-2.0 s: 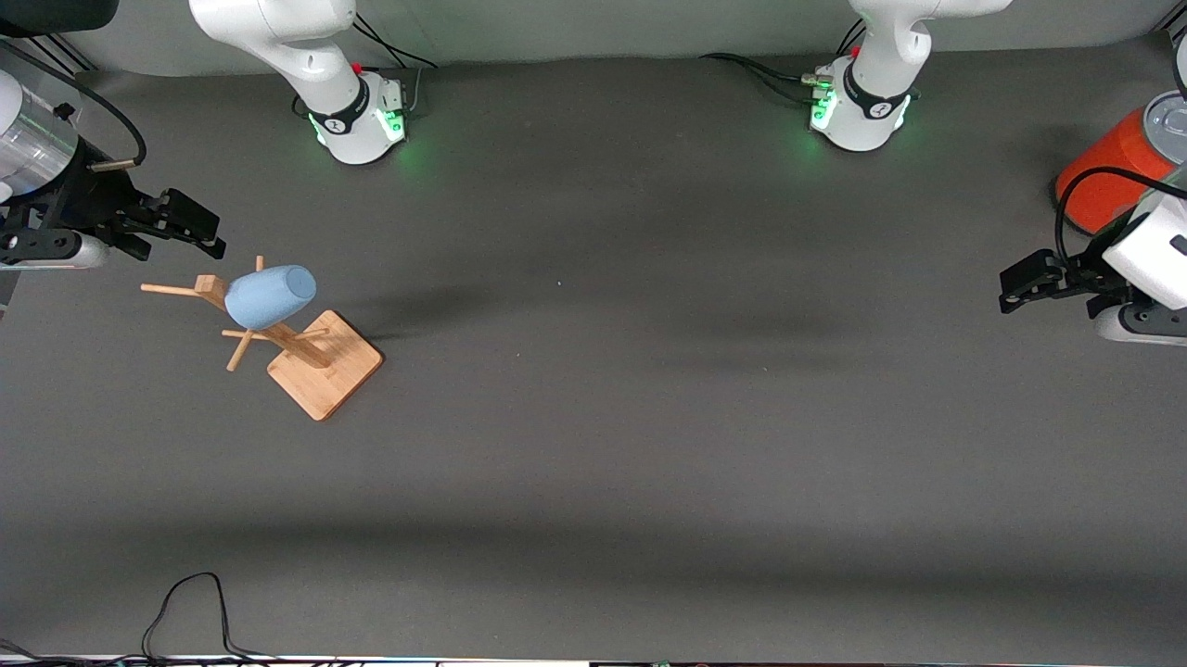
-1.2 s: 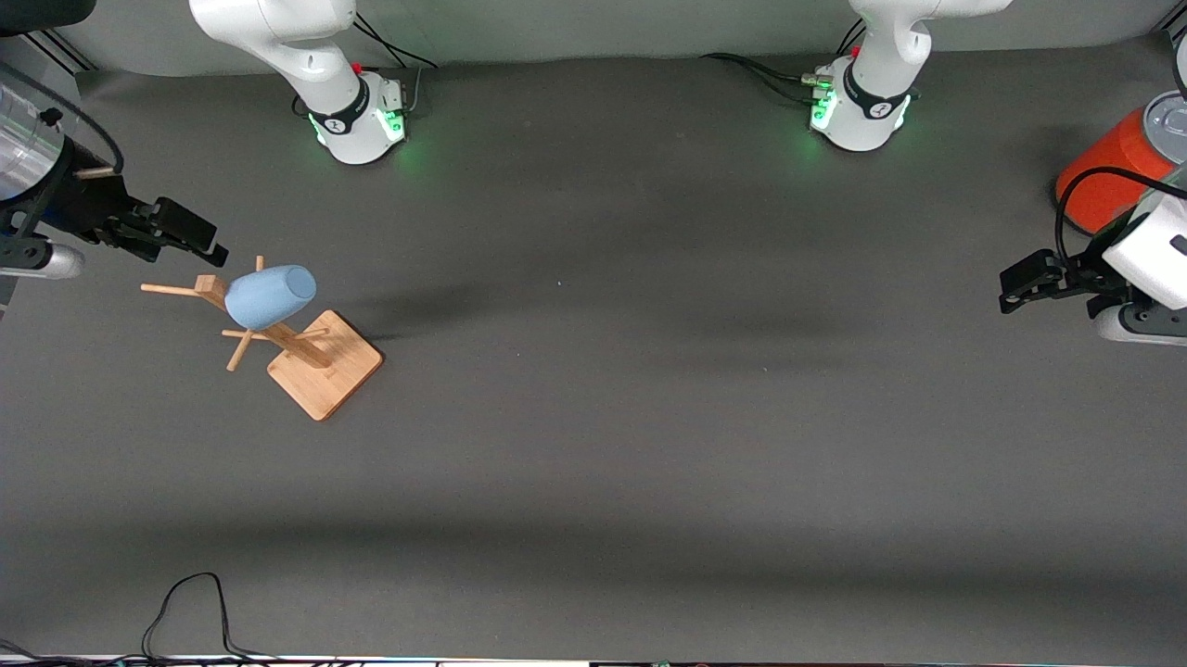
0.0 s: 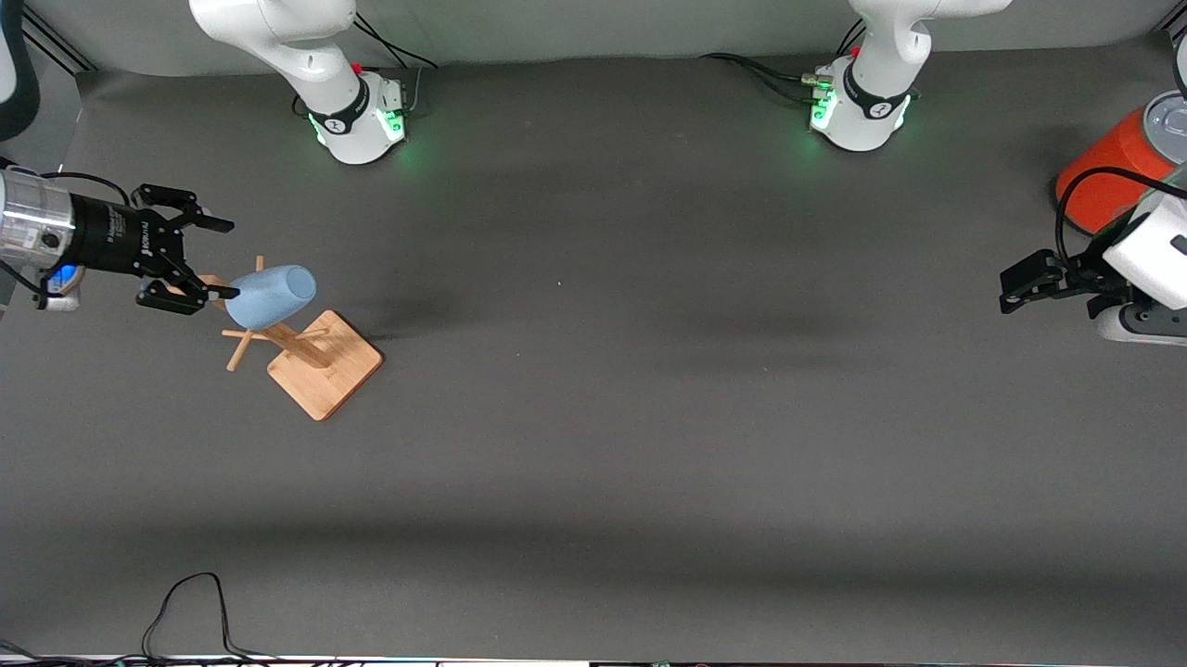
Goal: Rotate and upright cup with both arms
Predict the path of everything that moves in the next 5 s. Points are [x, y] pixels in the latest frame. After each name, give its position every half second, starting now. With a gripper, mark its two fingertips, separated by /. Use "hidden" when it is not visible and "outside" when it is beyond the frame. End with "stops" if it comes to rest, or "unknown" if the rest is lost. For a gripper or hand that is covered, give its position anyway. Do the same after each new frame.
light blue cup: [271, 296] [271, 296] [271, 296] [271, 296] [271, 293] [272, 284] [279, 271] [336, 249] [446, 230] [530, 247] [609, 264]
robot's right gripper: [232, 230]/[237, 291] [257, 252]/[259, 311] [266, 269]/[267, 325] [274, 275]/[277, 329] [279, 279]/[282, 326] [282, 270]/[285, 317] [277, 259]/[280, 307] [333, 241]/[339, 290] [439, 219]/[448, 266] [538, 219]/[546, 263] [591, 254]/[594, 294]

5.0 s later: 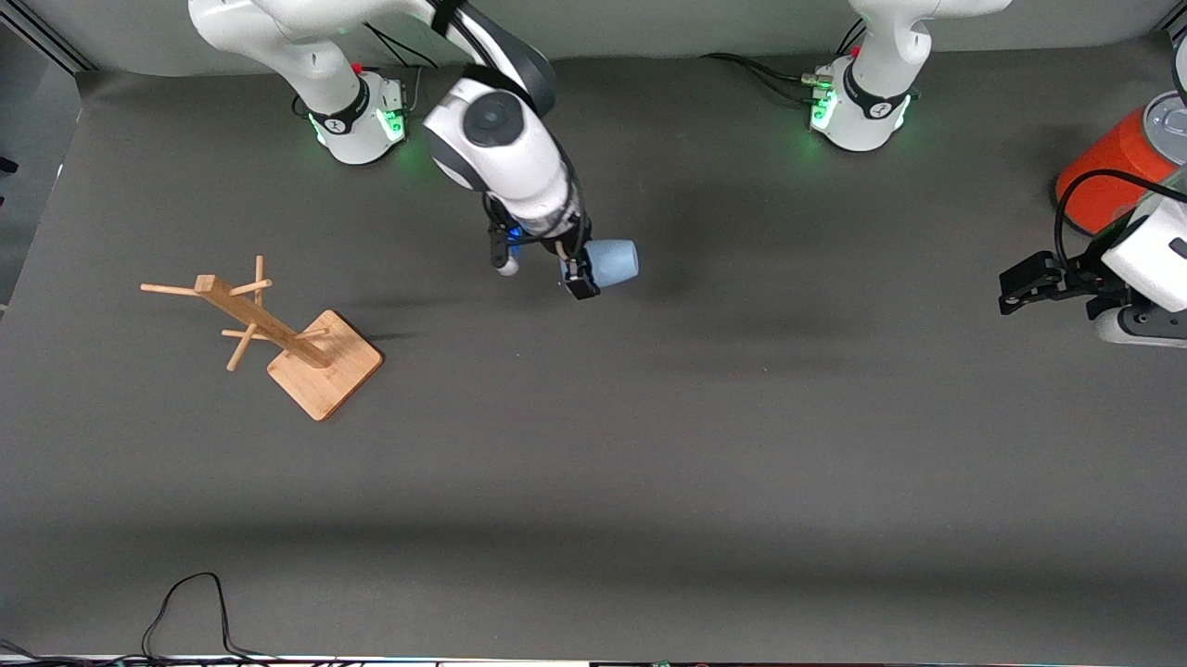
light blue cup: [608, 263] [611, 271] [614, 279] [612, 282] [612, 291] [614, 301] [614, 307] [616, 314] [620, 324] [625, 336] [627, 341]
robot's left gripper: [1006, 307]/[1087, 312] [1006, 307]/[1087, 312] [1006, 307]/[1087, 312] [1006, 307]/[1087, 312] [1006, 307]/[1087, 312] [1010, 308]/[1091, 312] [968, 303]/[1047, 302] [831, 266]/[907, 259] [681, 270]/[750, 256] [590, 270]/[646, 250] [575, 289]/[620, 264]
robot's right gripper: [589, 252]/[593, 292] [598, 263]/[599, 301] [601, 264]/[602, 300] [602, 262]/[605, 303] [612, 265]/[615, 308] [602, 265]/[613, 313] [521, 318]/[546, 368] [374, 363]/[415, 404] [255, 373]/[309, 397] [174, 330]/[235, 339] [163, 297]/[224, 305]

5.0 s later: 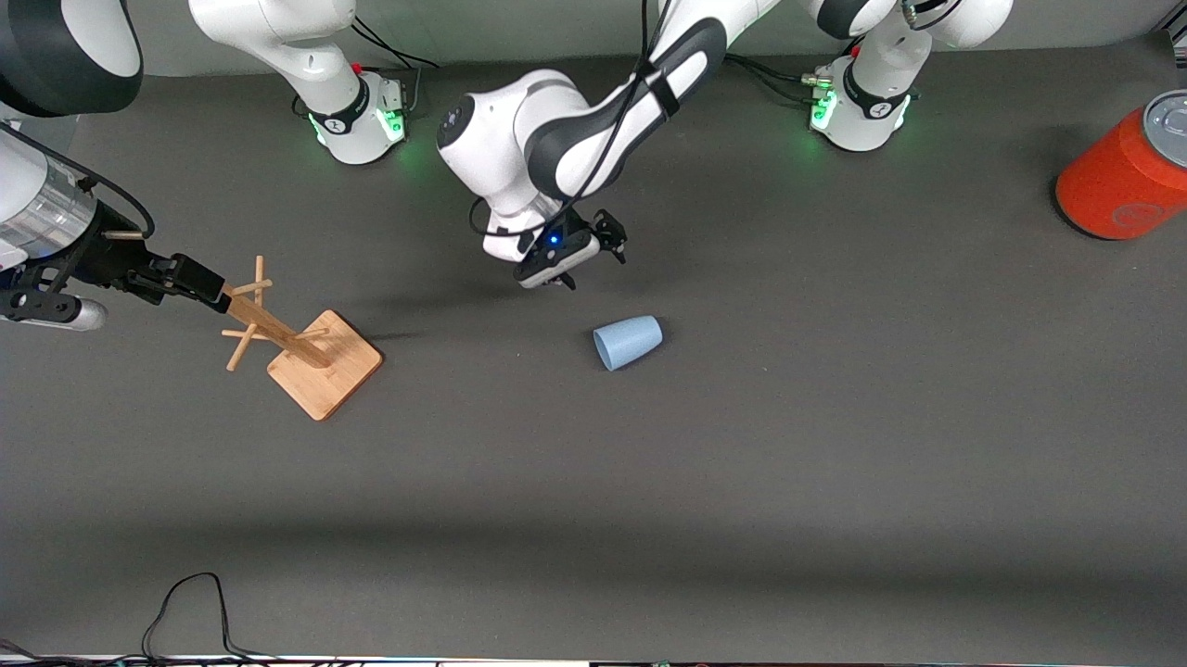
light blue cup: [627, 341] [627, 341] [627, 341] [629, 343] [632, 340] [636, 337] [631, 335] [627, 332] [661, 344] [707, 311] [709, 316]
robot's left gripper: [575, 286]/[621, 261] [588, 330]/[628, 300] [608, 359]/[646, 328] [615, 351]/[655, 326] [616, 339]/[656, 314] [623, 333]/[652, 315] [638, 321]/[643, 318] [637, 316]/[640, 315] [671, 327]/[674, 325] [732, 302]/[735, 302] [733, 314]/[736, 314]
robot's right gripper: [164, 298]/[225, 306] [169, 298]/[230, 304] [159, 298]/[222, 304] [150, 310]/[215, 315] [146, 315]/[211, 319] [147, 315]/[213, 319] [147, 315]/[213, 318] [166, 316]/[233, 316] stops

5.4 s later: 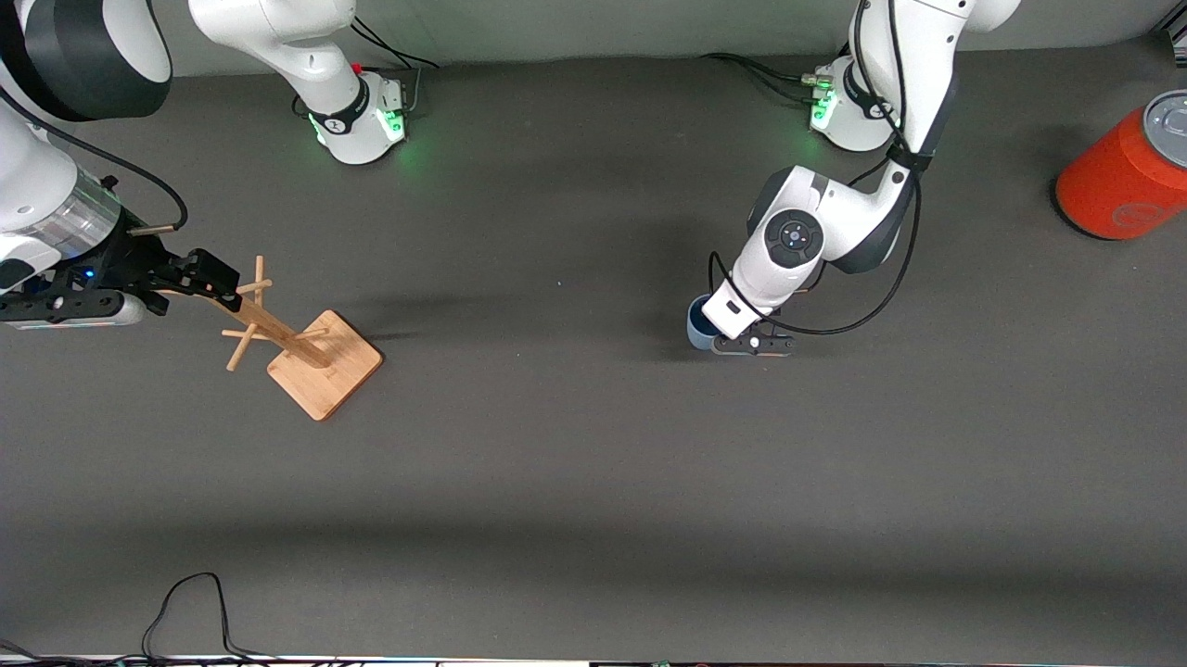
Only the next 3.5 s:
robot's left gripper: [724, 325]/[727, 325] [713, 322]/[739, 323] [697, 305]/[749, 307] [762, 285]/[822, 282] [913, 296]/[978, 290] [994, 274]/[1066, 270] stops

